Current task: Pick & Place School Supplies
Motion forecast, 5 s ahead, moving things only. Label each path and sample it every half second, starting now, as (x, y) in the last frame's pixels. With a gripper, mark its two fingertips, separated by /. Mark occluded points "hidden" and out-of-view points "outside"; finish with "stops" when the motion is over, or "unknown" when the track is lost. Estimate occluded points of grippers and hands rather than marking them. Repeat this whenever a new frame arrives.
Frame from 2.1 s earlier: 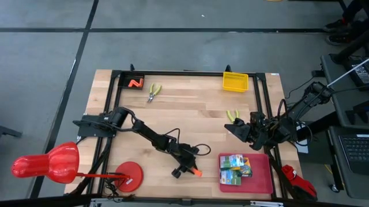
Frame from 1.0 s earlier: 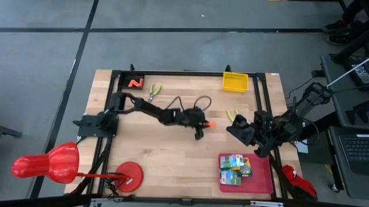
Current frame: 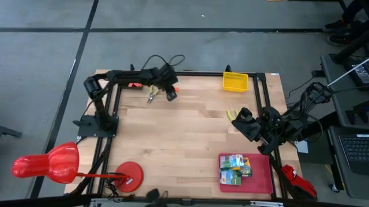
orange highlighter: (172, 90) (150, 84) (137, 81) (135, 81) (135, 82) hidden hidden hidden hidden hidden hidden
robot's left gripper: (175, 90)/(176, 92) (152, 86)/(154, 87) (137, 80)/(139, 81) (133, 80)/(137, 81) (146, 78)/(150, 80) (159, 75)/(162, 78) (162, 92)/(164, 96) (155, 92)/(159, 97) (158, 96)/(161, 100) (163, 92)/(163, 93) (161, 89)/(162, 95)

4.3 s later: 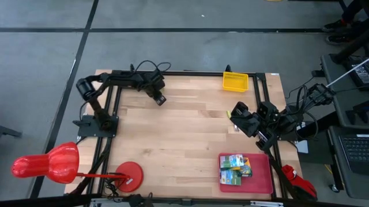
pliers with yellow-green handles: hidden hidden (152, 87) (152, 86) (155, 86) (166, 89) (181, 95) (187, 99) (193, 104) (196, 106) (196, 106)
robot's left gripper: (161, 98)/(161, 98) (162, 85)/(164, 90) (161, 89)/(161, 94) (160, 87)/(161, 92) (160, 89)/(161, 91) (174, 90)/(175, 91) (182, 96)/(182, 97) (191, 102)/(190, 103) (193, 105)/(192, 106) (195, 107)/(194, 108) (195, 107)/(194, 108)
robot's right gripper: (232, 119)/(231, 118) (233, 120)/(231, 118) (233, 119)/(232, 118) (233, 121)/(232, 119) (233, 120)/(232, 119) (231, 125)/(230, 123) (219, 122)/(219, 121) (211, 112)/(211, 108) (207, 106)/(207, 102) (202, 103)/(203, 99) (198, 102)/(199, 98)

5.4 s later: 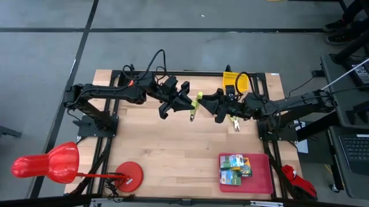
pliers with yellow-green handles: (196, 106) (196, 107) (197, 107) (198, 109) (208, 109) (219, 102) (227, 91) (235, 81) (238, 79) stops
robot's left gripper: (196, 107)/(195, 108) (197, 107)/(196, 108) (198, 104)/(196, 107) (197, 98)/(192, 104) (184, 86)/(180, 93) (177, 91)/(176, 98) (181, 97)/(181, 103) (182, 100)/(182, 106) stops
robot's right gripper: (198, 100)/(198, 96) (198, 99)/(198, 97) (198, 98)/(198, 97) (198, 100)/(198, 99) (202, 100)/(202, 98) (229, 92)/(230, 92) (246, 86)/(248, 86) (245, 83)/(245, 84) (245, 81)/(245, 82) (246, 78)/(246, 81) (242, 73)/(243, 78)

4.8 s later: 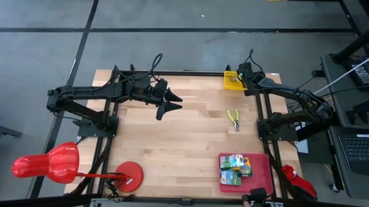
pliers with yellow-green handles: (235, 120) (235, 120) (235, 120) (235, 120) (235, 120) (235, 120) (235, 120) (235, 120) (226, 112) (224, 93) (231, 80)
robot's left gripper: (182, 101)/(182, 107) (182, 101)/(182, 107) (183, 107)/(183, 112) (187, 118)/(187, 124) stops
robot's right gripper: (245, 73)/(245, 78) (231, 65)/(234, 68) (207, 105)/(210, 104) (218, 116)/(221, 114) (231, 106)/(234, 104) (232, 116)/(237, 112) (228, 122)/(234, 118) (228, 120)/(231, 118) (222, 112)/(223, 112) (219, 90)/(220, 90) (229, 74)/(230, 75)

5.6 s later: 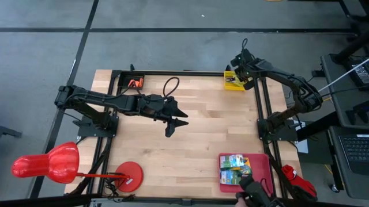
robot's left gripper: (188, 117)/(188, 123) (188, 117)/(188, 123) (180, 101)/(179, 107) (164, 104)/(163, 109) (150, 107)/(150, 111) (142, 109)/(142, 112) (146, 106)/(146, 109) stops
robot's right gripper: (237, 74)/(237, 76) (233, 67)/(238, 73) (227, 57)/(233, 58) (238, 69)/(239, 67) (247, 71)/(248, 68) (249, 73)/(250, 68) (246, 87)/(244, 80) (249, 99)/(246, 91) (240, 113)/(237, 106) (234, 123)/(231, 116) (231, 122)/(230, 114)

